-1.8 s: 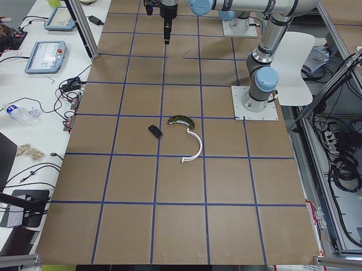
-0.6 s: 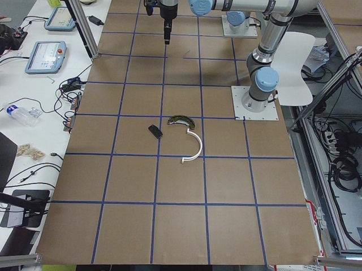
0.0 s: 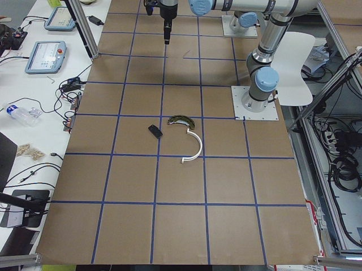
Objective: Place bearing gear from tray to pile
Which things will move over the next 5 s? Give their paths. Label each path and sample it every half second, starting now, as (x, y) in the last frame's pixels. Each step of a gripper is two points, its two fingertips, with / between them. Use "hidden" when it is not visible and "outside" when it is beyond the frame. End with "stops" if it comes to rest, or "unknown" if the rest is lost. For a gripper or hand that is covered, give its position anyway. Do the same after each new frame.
robot's left gripper: (167, 45)/(168, 33) (167, 45)/(168, 33) (167, 44)/(168, 33) (168, 44)/(169, 32) (164, 47)/(164, 36) (158, 56)/(158, 45) (162, 63)/(164, 54) (167, 68)/(169, 59) (167, 69)/(168, 62) (167, 67)/(167, 64) (163, 67)/(163, 64)
robot's right gripper: (164, 7)/(164, 5) (165, 39)/(166, 37) (168, 58)/(170, 56) (163, 54)/(167, 47) (161, 25)/(165, 17) (167, 3)/outside outside outside outside outside outside

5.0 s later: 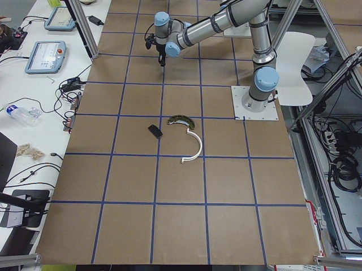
small black bearing gear: (163, 64) (155, 90) (150, 110) (151, 117) (152, 125) (153, 130) stops
robot's left gripper: (163, 66)/(164, 64) (153, 85)/(154, 82) (151, 117)/(152, 114) (151, 129)/(152, 125) (146, 125)/(151, 112) (147, 103)/(152, 91) (153, 86)/(155, 75) (157, 78)/(158, 67) (159, 76)/(160, 65) (164, 70)/(164, 60) (169, 64)/(168, 54)
robot's right gripper: outside outside outside outside outside outside (172, 26)/(173, 24) (170, 54)/(172, 52) (167, 57)/(171, 52) (161, 32)/(165, 26) outside

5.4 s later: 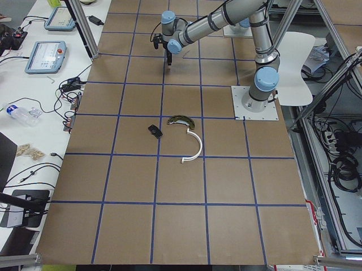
small black bearing gear: (170, 64) (170, 64) (166, 65) (161, 66) (163, 90) (166, 116) (169, 128) (172, 134) (175, 139) stops
robot's left gripper: (170, 66)/(169, 57) (170, 66)/(170, 60) (169, 63)/(169, 61) (162, 67)/(162, 65) (160, 89)/(160, 86) (164, 116)/(165, 112) (172, 135)/(172, 131) (171, 142)/(172, 137) (167, 141)/(170, 128) (161, 104)/(163, 90) (162, 53)/(162, 42)

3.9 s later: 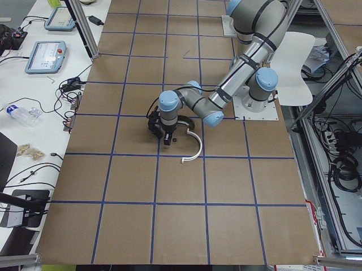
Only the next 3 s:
robot's left gripper: (168, 144)/(171, 133) (162, 115)/(165, 102) (161, 64)/(161, 53) (169, 40)/(169, 30) (167, 42)/(167, 31) stops

